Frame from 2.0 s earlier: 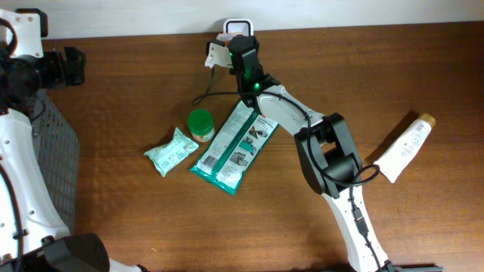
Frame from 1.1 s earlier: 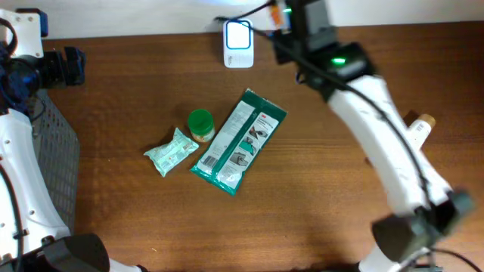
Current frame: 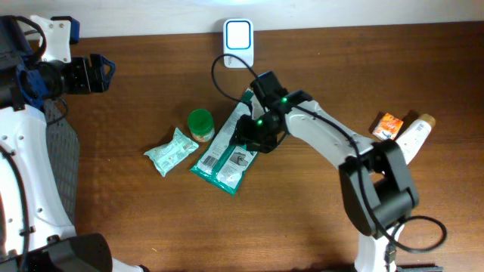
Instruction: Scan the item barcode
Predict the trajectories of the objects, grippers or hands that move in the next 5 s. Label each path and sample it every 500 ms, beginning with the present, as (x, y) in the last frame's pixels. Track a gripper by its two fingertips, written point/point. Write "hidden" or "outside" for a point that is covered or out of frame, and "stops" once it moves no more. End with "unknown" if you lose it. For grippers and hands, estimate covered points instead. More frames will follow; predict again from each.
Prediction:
green and white 3M package: (239, 141) (250, 133) (257, 128) (257, 127) (258, 127) (279, 92) (295, 39) (247, 21) (208, 17) (275, 47) (369, 82)
robot's left gripper: (79, 67)/(114, 67) (98, 67)/(135, 69) (209, 94)/(213, 95) (248, 128)/(248, 128) (248, 130)/(248, 130) (206, 49)/(206, 49) (104, 50)/(144, 43) stops
robot's right gripper: (231, 143)/(245, 147) (244, 152)/(255, 153) (293, 107)/(302, 109) (282, 140)/(289, 144) (257, 133)/(262, 136) (273, 105)/(274, 105) (306, 52)/(306, 52) outside (223, 24)/(223, 24) outside (367, 112)/(368, 112)

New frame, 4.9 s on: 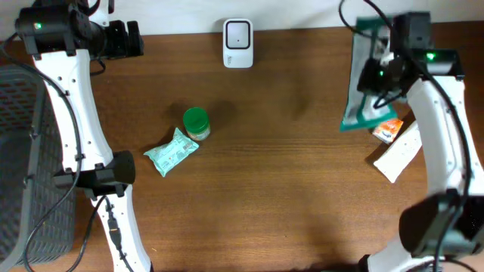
green and white 3M package: (371, 75) (360, 110) (358, 117) stops
jar with green lid: (197, 124) (197, 124) (199, 126) (213, 130) (254, 133) (254, 133) (248, 116) (240, 95) (232, 74) (244, 44) (249, 9)
robot's right gripper: (368, 85)/(369, 85) (284, 84)/(318, 80) (181, 122)/(203, 103) (210, 129)/(225, 117) (235, 122)/(265, 110) (239, 128)/(263, 126) (228, 120)/(241, 112) (238, 82)/(236, 67) (237, 77)/(232, 58) (252, 30)/(252, 13) (252, 31)/(243, 20)

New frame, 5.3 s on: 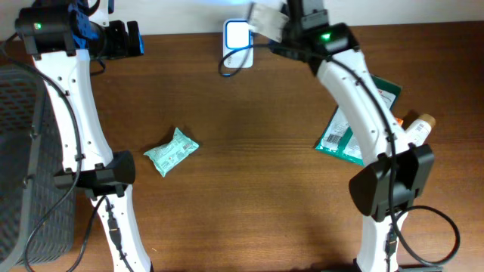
small mint wipes packet: (172, 152) (172, 152) (172, 152) (172, 152) (195, 168) (195, 167) (247, 125) (265, 146) (268, 147) (261, 152) (247, 129)
robot's right gripper: (274, 33)/(280, 14) (328, 93)/(337, 83) (248, 68)/(265, 64) (150, 129)/(164, 122) (223, 143)/(233, 138) (184, 172)/(184, 172) (231, 115)/(234, 114) (241, 151)/(250, 149) (284, 133)/(284, 133) (273, 127)/(290, 129) (257, 148)/(258, 148)

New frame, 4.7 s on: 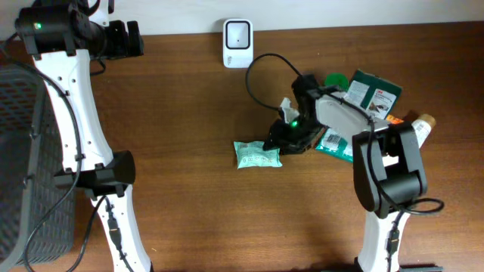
small mint wipes packet: (258, 154) (244, 111) (247, 62) (245, 29) hidden (403, 121) (397, 135) stops
robot's left gripper: (104, 51)/(144, 44) (104, 51)/(144, 44) (104, 51)/(144, 44) (104, 51)/(144, 44) (104, 51)/(144, 44) (104, 51)/(144, 44) (104, 51)/(144, 44) (104, 50)/(144, 43) (104, 51)/(144, 44) (109, 51)/(149, 45) (118, 146)/(165, 151)
robot's right gripper: (265, 149)/(278, 153) (257, 92)/(257, 92) (263, 56)/(264, 56) (246, 20)/(247, 20) (248, 3)/(248, 3) (414, 96)/(414, 97) (398, 101)/(427, 118) (383, 134)/(430, 142) (344, 160)/(381, 162) stops

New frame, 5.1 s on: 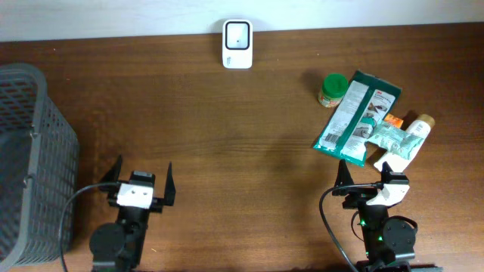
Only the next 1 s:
robot's left gripper: (123, 156)/(168, 162) (129, 169)/(170, 177) (128, 169)/(170, 177)

